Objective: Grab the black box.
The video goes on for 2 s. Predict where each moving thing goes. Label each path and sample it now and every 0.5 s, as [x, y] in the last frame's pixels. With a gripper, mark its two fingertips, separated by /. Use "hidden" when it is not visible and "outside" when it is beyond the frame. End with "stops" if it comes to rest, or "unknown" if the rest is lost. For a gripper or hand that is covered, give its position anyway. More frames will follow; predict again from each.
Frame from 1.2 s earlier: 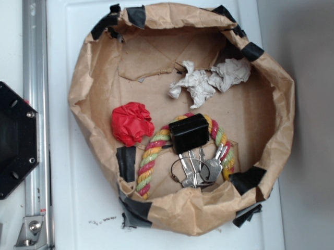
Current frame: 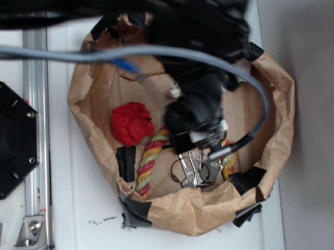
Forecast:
black box: [189, 133] [189, 133] [189, 133] [188, 133] [183, 120]
black robot gripper: [196, 134]/[182, 90] [202, 144]/[187, 99] [197, 151]/[183, 106] [195, 151]/[182, 112] [190, 137]/[179, 105]

